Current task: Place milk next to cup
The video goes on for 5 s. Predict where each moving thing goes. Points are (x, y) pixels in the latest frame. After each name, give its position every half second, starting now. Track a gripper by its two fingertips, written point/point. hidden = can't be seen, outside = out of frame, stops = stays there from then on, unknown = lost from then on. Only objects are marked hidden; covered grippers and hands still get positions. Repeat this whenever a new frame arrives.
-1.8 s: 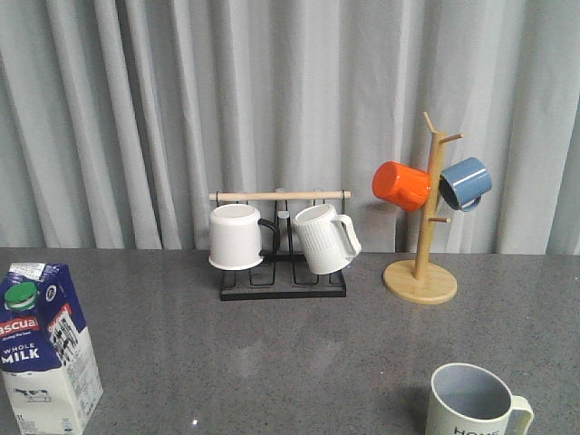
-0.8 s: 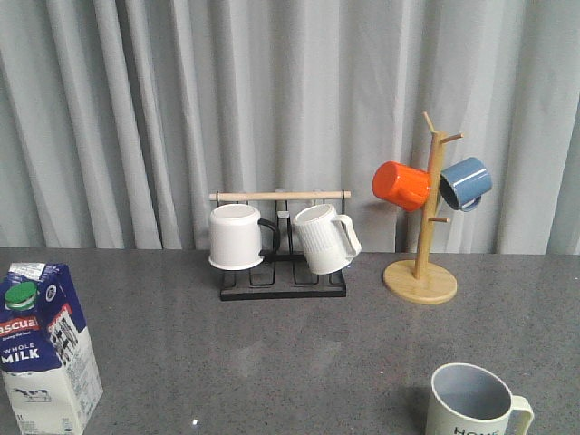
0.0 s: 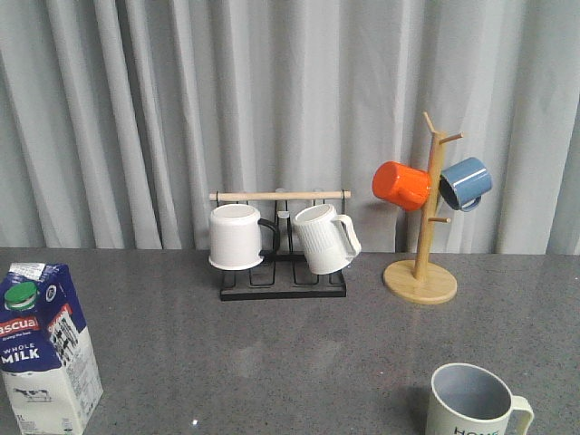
white HOME mug: (476, 414) (476, 414) (476, 414) (476, 414) (476, 414) (461, 394) (446, 375) (380, 373) (300, 381) (294, 377) (286, 377)
robot's right gripper: outside outside outside outside outside (502, 420)/(531, 417) (510, 400)/(513, 400) (365, 330)/(367, 329) (329, 390)/(332, 389) (318, 414)/(346, 403) (321, 391)/(353, 380)

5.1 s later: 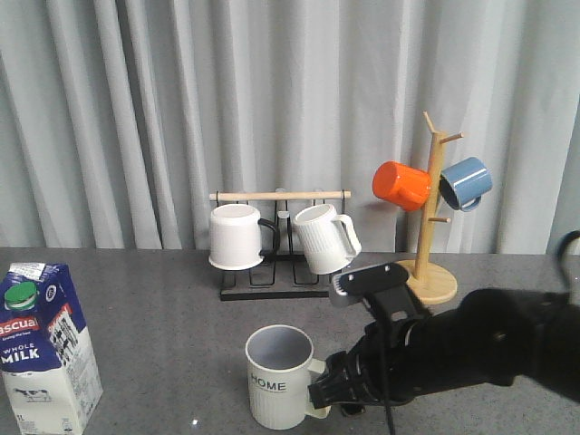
blue and white milk carton: (48, 351) (48, 351) (48, 351) (48, 351) (48, 351) (48, 351) (48, 351) (48, 350) (52, 318) (66, 253) (166, 238)
robot's left gripper: outside outside outside outside outside/(5, 221) outside/(38, 272) outside/(52, 304) (6, 321)/(61, 323) (18, 321)/(50, 323) (24, 233)/(57, 232) (141, 185)/(166, 180)
robot's right gripper: (322, 388)/(353, 376) outside outside outside outside stops

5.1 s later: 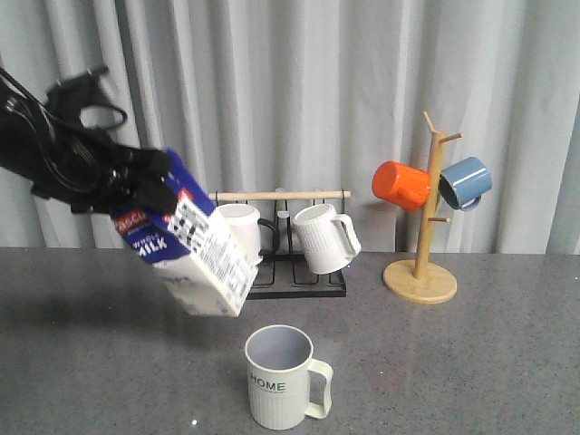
blue and white milk carton: (185, 236) (186, 274) (197, 303) (195, 309) (199, 309) (202, 323) stops
robot's left gripper: (148, 209)/(172, 205) (158, 251)/(182, 249) (174, 276)/(198, 277) (173, 283)/(196, 284) (176, 283)/(202, 284) (174, 283)/(208, 283) (158, 237)/(195, 236) (93, 119)/(94, 119) outside outside outside

